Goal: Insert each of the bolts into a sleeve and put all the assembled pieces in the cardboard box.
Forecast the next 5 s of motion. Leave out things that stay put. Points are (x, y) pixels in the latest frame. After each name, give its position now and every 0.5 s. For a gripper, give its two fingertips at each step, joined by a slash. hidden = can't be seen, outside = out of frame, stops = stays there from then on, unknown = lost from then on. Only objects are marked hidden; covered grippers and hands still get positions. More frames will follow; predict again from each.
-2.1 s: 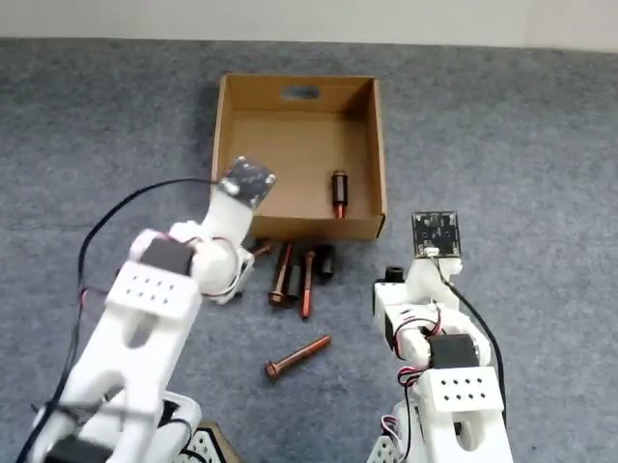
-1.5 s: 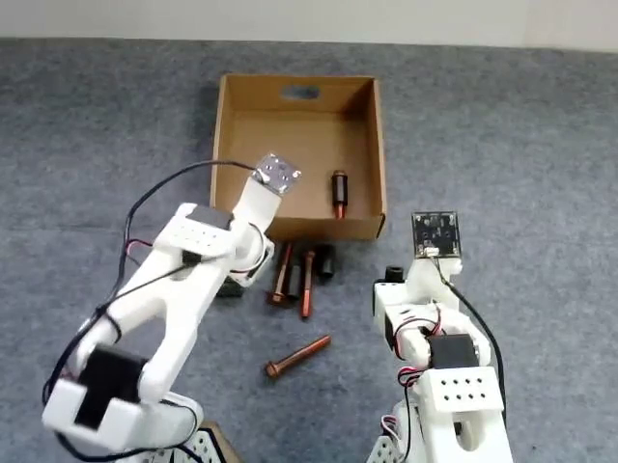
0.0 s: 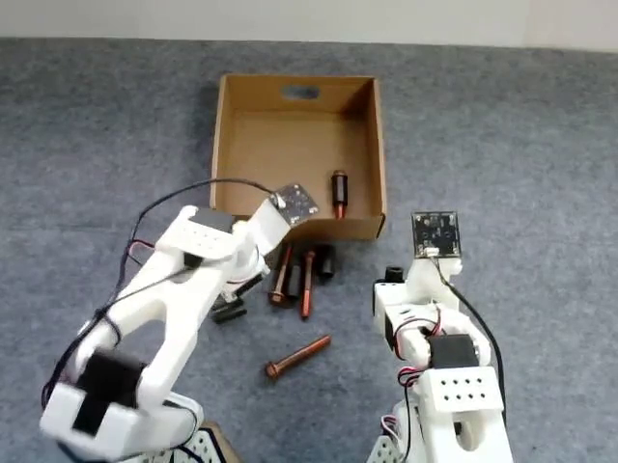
left gripper: (231, 265)/(239, 276) (143, 273)/(154, 279) (99, 294)/(111, 300) (77, 306)/(89, 312) (75, 303)/(88, 310) (79, 305)/(93, 312) (81, 305)/(94, 313) (79, 305)/(92, 311) (78, 304)/(90, 310) (90, 275)/(102, 280) (190, 232)/(205, 236)

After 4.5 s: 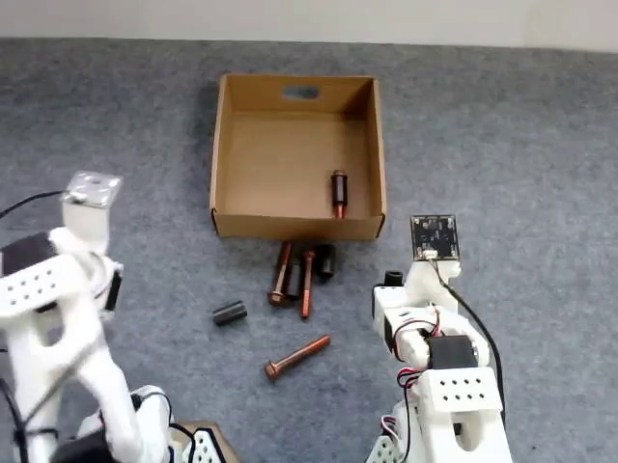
copper bolt: hidden hidden hidden (313, 157) (330, 148) (346, 155) (353, 162) (359, 170) (365, 177) (364, 189) (360, 204)
black sleeve: (393, 284) (397, 269) (371, 243) (358, 217) (361, 208) hidden hidden hidden hidden hidden (358, 213)
left gripper: (90, 275)/(102, 280) (190, 232)/(205, 236) (260, 185)/(280, 187) (304, 148)/(329, 147) (320, 143)/(348, 142) (337, 149)/(367, 148) (347, 154)/(376, 154) (355, 160)/(381, 162) (364, 166)/(387, 171) (351, 174)/(378, 184) (323, 184)/(358, 199)
right gripper: (383, 286)/(404, 286) (383, 270)/(408, 270) (356, 243)/(383, 241) (341, 216)/(372, 214) (342, 207)/(374, 204) stops

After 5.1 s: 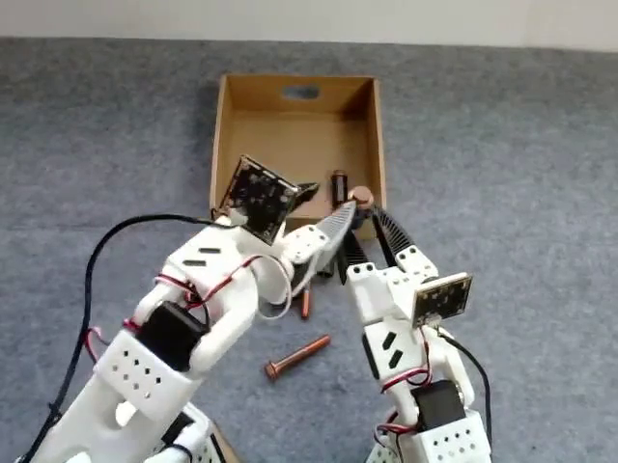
copper bolt: (359, 206) (355, 214) (354, 234) (358, 172) (328, 147) (321, 171) (322, 196) hidden hidden (327, 197) hidden
black sleeve: (358, 213) (354, 220) (354, 238) (358, 177) (328, 139) hidden hidden hidden hidden (327, 195) hidden
assembled bolt and sleeve: (339, 194) (339, 194) (339, 194) (339, 194) hidden (339, 194) hidden hidden (361, 196) hidden hidden
left gripper: (318, 186)/(354, 202) (180, 208)/(211, 210) (152, 257)/(174, 257) (147, 254)/(168, 253) stops
right gripper: (343, 211)/(373, 208) (339, 215)/(370, 212) (339, 234)/(368, 230) (342, 176)/(373, 171) (316, 147)/(339, 142) (310, 161)/(332, 158) (311, 186)/(333, 183) (313, 195)/(338, 192) (313, 190)/(352, 185) (313, 170)/(350, 164) (299, 215)/(335, 204)

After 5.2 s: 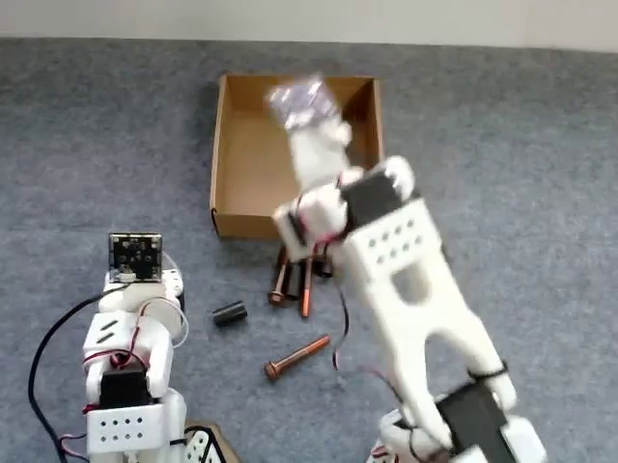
black sleeve: (230, 313) (230, 313) (230, 313) (230, 313) (230, 313) hidden hidden hidden hidden (242, 321) hidden
left gripper: (142, 254)/(163, 253) (136, 255)/(156, 253) (136, 255)/(156, 253) (108, 256)/(122, 254) (72, 258)/(79, 257) (71, 259)/(78, 257) (54, 265)/(61, 262) (11, 280)/(17, 276) (10, 279)/(16, 276) (16, 274)/(23, 271) (21, 269)/(27, 266)
right gripper: (295, 230)/(329, 217) (306, 271)/(336, 260) (312, 273)/(342, 263) (280, 301)/(305, 284) (242, 333)/(258, 308) (236, 333)/(244, 304) (227, 329)/(232, 302) (227, 327)/(231, 305) (242, 314)/(250, 293) (254, 308)/(269, 286) (237, 330)/(249, 307)

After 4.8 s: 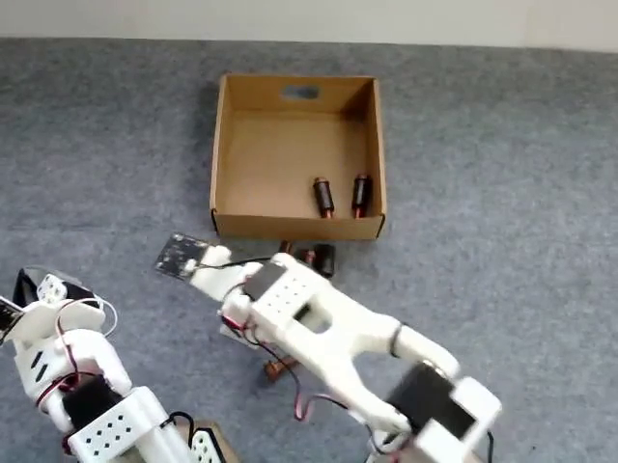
black sleeve: hidden hidden hidden hidden hidden hidden (415, 340) hidden (396, 276) (398, 279) (400, 283)
left gripper: (21, 269)/(27, 266) (21, 269)/(27, 266) (23, 268)/(28, 265) (27, 265)/(33, 262) (27, 265)/(33, 262) (27, 265)/(33, 262) (27, 265)/(33, 262) (55, 265)/(62, 263) (174, 268)/(183, 269) (206, 279)/(217, 284) (255, 286)/(271, 297)
right gripper: (237, 330)/(250, 306) (237, 329)/(248, 309) (238, 324)/(247, 306) (287, 312)/(300, 299) (403, 317)/(423, 315) (406, 338)/(426, 334) (405, 339)/(425, 333) (402, 314)/(423, 309) (386, 280)/(406, 278) (388, 282)/(409, 281) (390, 286)/(410, 285)

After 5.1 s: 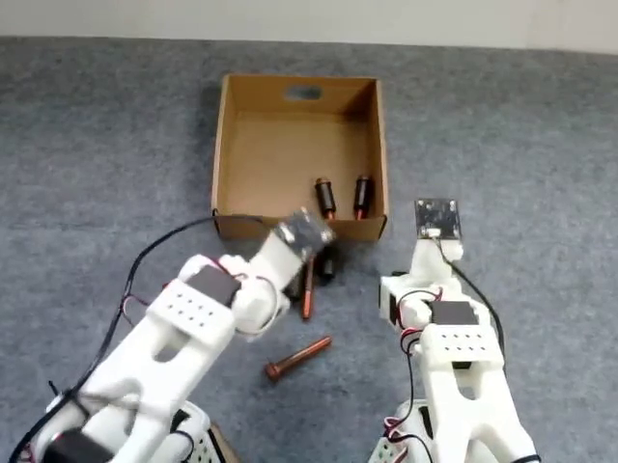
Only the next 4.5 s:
copper bolt: hidden hidden hidden hidden (239, 296) (225, 292) (206, 287) (191, 282) (189, 278) (186, 274)
left gripper: (265, 287)/(282, 299) (270, 277)/(292, 286) (271, 277)/(292, 286) (273, 282)/(287, 287) (232, 294)/(242, 304) (210, 291)/(219, 302) (193, 285)/(202, 297) (178, 280)/(187, 292) (171, 275)/(183, 288) (164, 271)/(178, 285)

